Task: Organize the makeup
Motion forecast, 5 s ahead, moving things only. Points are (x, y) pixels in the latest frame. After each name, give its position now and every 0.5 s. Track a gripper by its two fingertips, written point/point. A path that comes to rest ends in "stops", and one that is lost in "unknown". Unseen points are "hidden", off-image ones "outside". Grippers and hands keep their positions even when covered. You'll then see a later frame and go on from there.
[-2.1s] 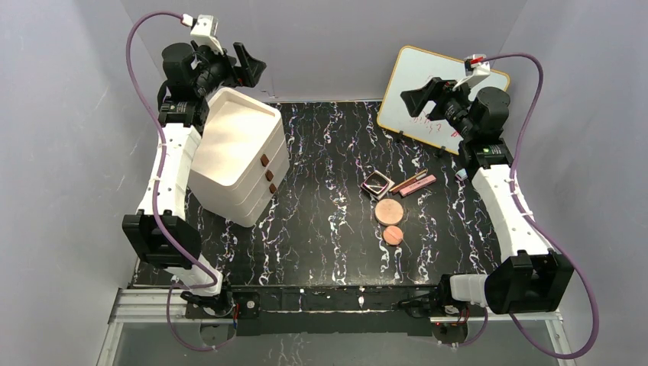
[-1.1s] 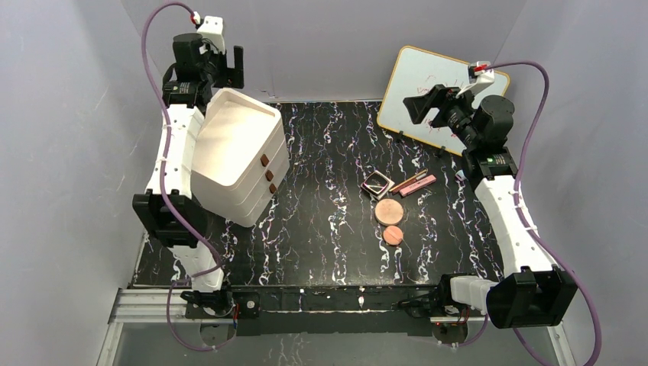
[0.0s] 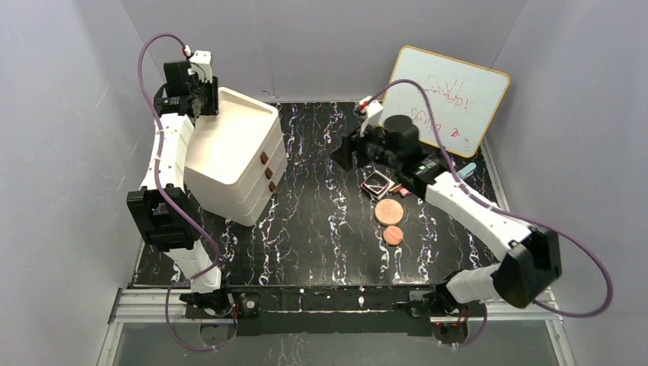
white drawer with brown pull tab: (242, 150) (240, 150) (238, 150) (237, 150) (236, 150) (238, 150) (249, 152) (265, 156) (273, 158) stops
left gripper: (215, 85)/(214, 112) (212, 87)/(214, 112) (209, 89)/(213, 112) (209, 91)/(213, 112) (209, 94)/(213, 111) (211, 99)/(213, 110) (213, 101)/(213, 110) stops
right gripper: (333, 158)/(354, 169) (277, 153)/(289, 175) (263, 142)/(276, 165) (258, 151)/(272, 170) (260, 153)/(268, 165) (264, 155)/(268, 161) (281, 157)/(284, 164) (301, 160)/(304, 166) (320, 160)/(327, 170) (350, 165)/(364, 178) (362, 175)/(380, 185)

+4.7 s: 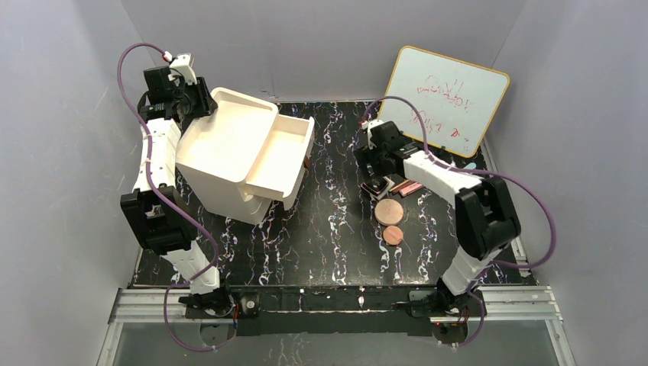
black square compact: (376, 183) (376, 183) (376, 182) (368, 159) (341, 138) (303, 133) (290, 139) (288, 147) stops
right gripper: (361, 170)/(379, 179) (362, 179)/(382, 190) (365, 179)/(383, 189) (358, 157)/(375, 166) (333, 137)/(349, 144) (295, 133)/(310, 141) (281, 138)/(297, 146) (278, 147)/(295, 154) (307, 137)/(325, 139) (346, 139)/(363, 137) (365, 172)/(384, 171)

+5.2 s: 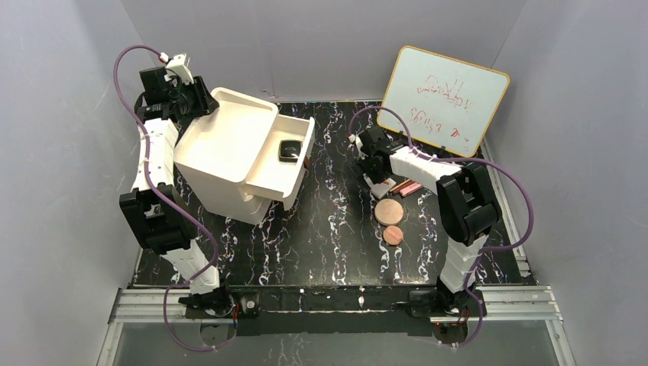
white square palette with orange stripe: (379, 184) (380, 183) (380, 182) (380, 178) (372, 156) (313, 122) (287, 150) (280, 161) (278, 172) stops
right gripper: (368, 179)/(388, 179) (370, 181)/(390, 177) (370, 181)/(390, 176) (370, 175)/(391, 172) (362, 157)/(383, 153) (312, 136)/(328, 130) (280, 159)/(298, 153) (276, 171)/(293, 163) (274, 180)/(291, 170) (277, 182)/(296, 168) (299, 178)/(319, 166)

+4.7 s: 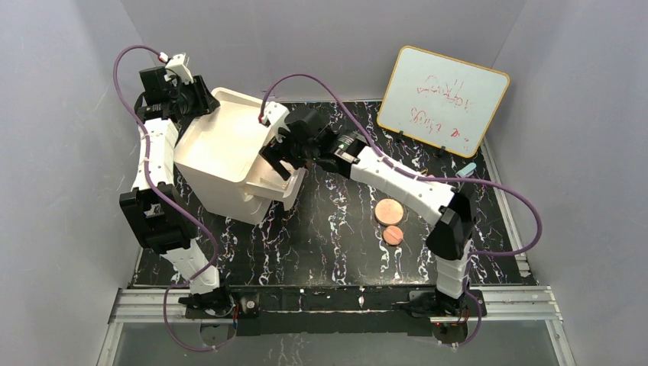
white drawer with brown pull tab: (273, 158) (273, 158) (268, 157) (250, 152) (238, 149) stops
white drawer with brown pull tab: (244, 166) (244, 166) (244, 166) (244, 166) (244, 166) (244, 166) (244, 166) (244, 166) (244, 166) (247, 166) (258, 169)
right gripper: (281, 178)/(302, 165) (308, 179)/(328, 166) (309, 175)/(329, 163) (283, 176)/(304, 163) (265, 193)/(287, 181) (265, 199)/(284, 192) (268, 184)/(284, 189) (270, 173)/(281, 185) (269, 169)/(276, 178) (275, 168)/(278, 173) (291, 170)/(294, 175)

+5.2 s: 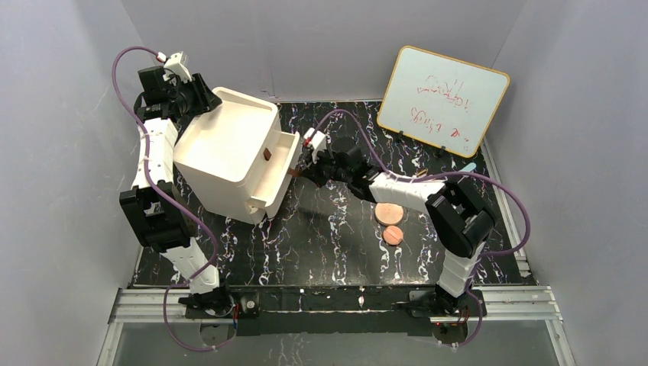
white drawer with brown pull tab: (264, 170) (274, 172) (283, 172) stops
slim pink makeup box: hidden (418, 186) (418, 186) (418, 186) (418, 186) (418, 186) (418, 186) (418, 186) (419, 186) (420, 186) (393, 155)
right gripper: (300, 171)/(303, 176) (314, 172)/(317, 177) (328, 172)/(332, 180) (340, 172)/(351, 188) (371, 154)/(386, 160) (401, 153)/(416, 165) (412, 170)/(430, 186) (415, 176)/(431, 191) (416, 178)/(430, 189) (418, 180)/(428, 188) (388, 150)/(397, 156)

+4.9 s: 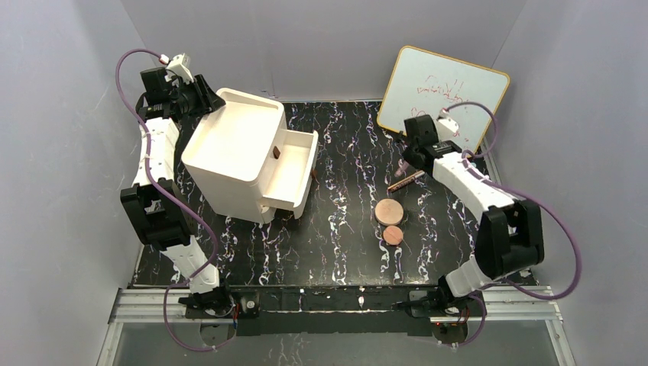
slim pink makeup box: (409, 162) (346, 134) (311, 133) (294, 146) (292, 164) (292, 176) stops
right gripper: (404, 157)/(413, 163) (343, 130)/(351, 138) (309, 129)/(317, 136) (291, 143)/(300, 149) (287, 154)/(301, 161) (294, 148)/(311, 158) (353, 146)/(370, 162) (402, 155)/(419, 175) (407, 168)/(422, 186) (409, 174)/(417, 183) (410, 171)/(418, 180)

